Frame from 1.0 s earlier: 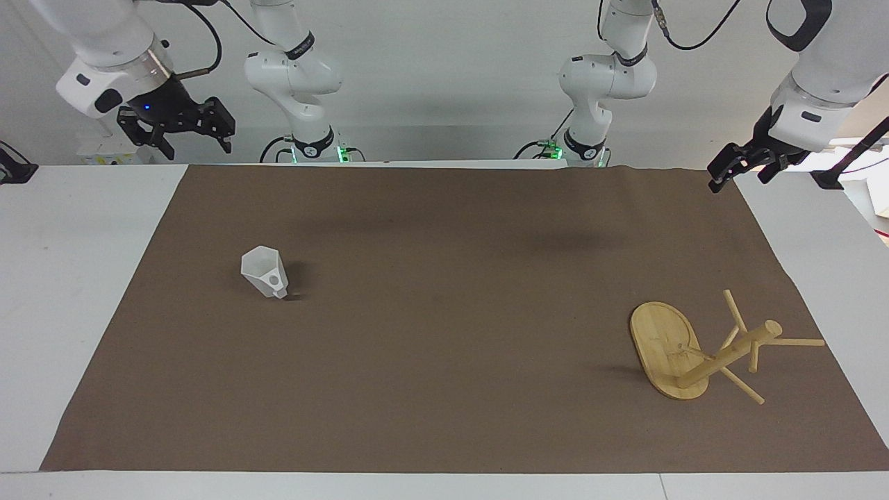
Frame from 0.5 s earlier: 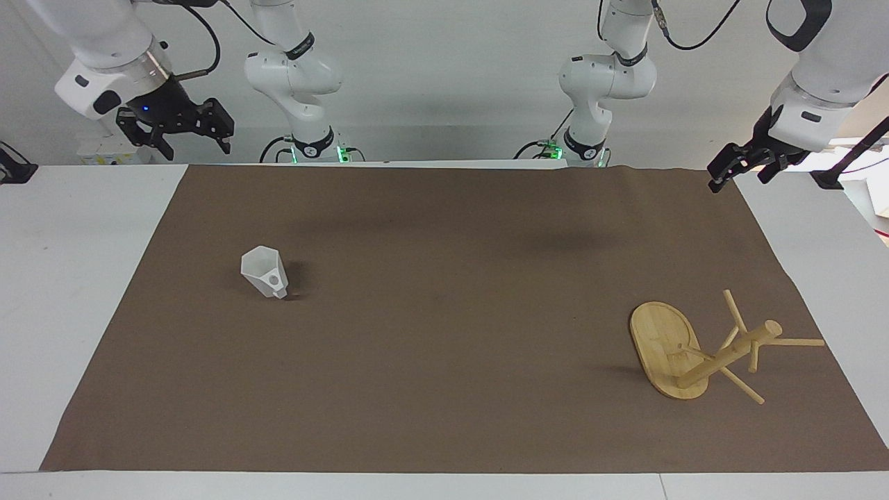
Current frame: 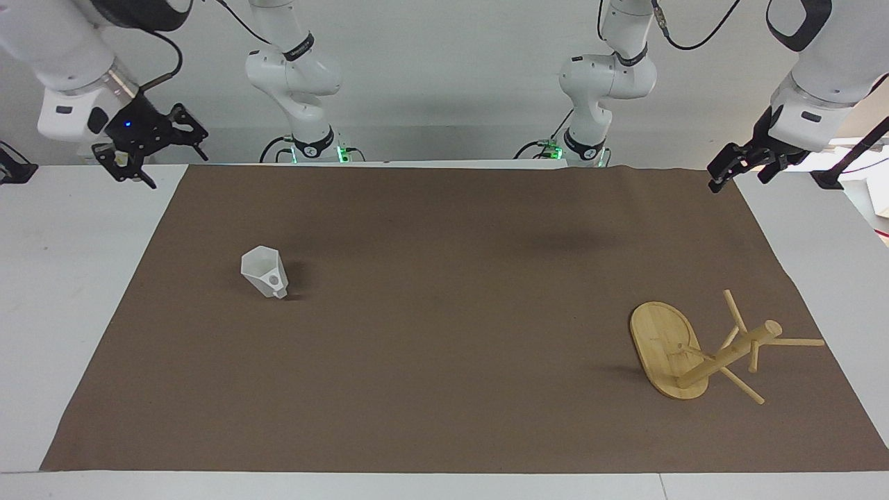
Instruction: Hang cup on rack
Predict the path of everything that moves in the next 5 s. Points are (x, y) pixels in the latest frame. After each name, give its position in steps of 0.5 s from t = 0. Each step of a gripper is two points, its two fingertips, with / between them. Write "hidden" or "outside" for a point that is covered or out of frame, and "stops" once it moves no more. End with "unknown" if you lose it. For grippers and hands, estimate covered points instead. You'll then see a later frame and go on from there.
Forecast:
white faceted cup: (264, 271) (264, 271) (264, 271) (264, 271) (264, 271) (268, 268) (270, 265) (310, 279) (378, 289) (420, 290) (435, 290)
robot's left gripper: (717, 188)/(763, 179) (717, 188)/(763, 179) (717, 188)/(763, 179) (717, 188)/(763, 179) (717, 188)/(763, 179) (714, 190)/(759, 181) (658, 204)/(704, 196) (554, 213)/(599, 206) (509, 246)/(553, 236) (457, 282)/(499, 268) (433, 282)/(474, 269)
robot's right gripper: (154, 184)/(201, 159) (159, 269)/(179, 229) (218, 293)/(225, 258) (267, 293)/(267, 262) (278, 291)/(276, 261) (283, 286)/(281, 257) (287, 281)/(284, 257) (323, 298)/(321, 271) (399, 311)/(398, 281) (430, 311)/(432, 278) (447, 308)/(448, 276)

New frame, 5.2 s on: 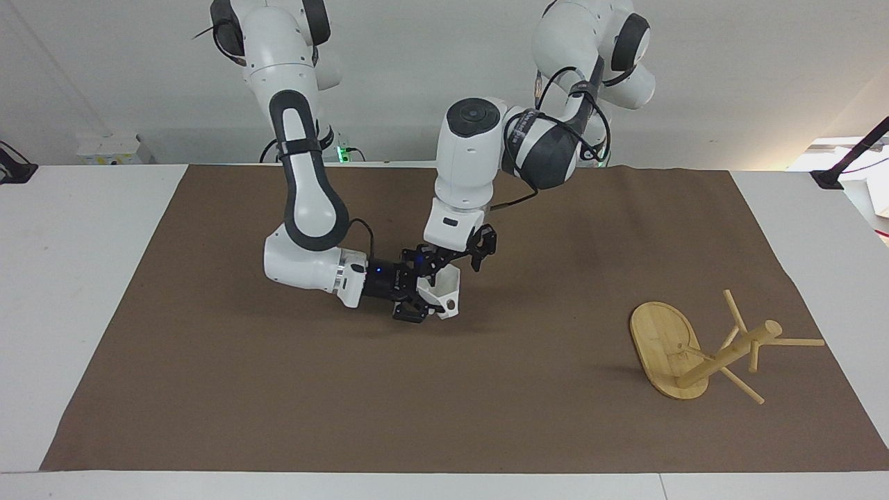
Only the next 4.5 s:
white faceted cup: (439, 290) (441, 290) (441, 291) (444, 295) (510, 317) (592, 337) (641, 338) (652, 337) (666, 338) (676, 352)
robot's left gripper: (433, 284)/(473, 270) (443, 288)/(469, 277) (454, 285)/(459, 282) (456, 288)/(461, 286) (497, 301)/(502, 299) (623, 330)/(626, 328) (653, 330)/(657, 328) (664, 327)/(668, 326) (681, 327)/(685, 326) (689, 327)/(706, 319)
robot's right gripper: (447, 308)/(448, 277) (449, 308)/(451, 276) (448, 308)/(450, 277) (442, 314)/(445, 275) (397, 326)/(404, 286) (289, 312)/(306, 268) (215, 257)/(252, 222) (175, 189)/(225, 177) (158, 164)/(210, 158) (157, 162)/(210, 158)

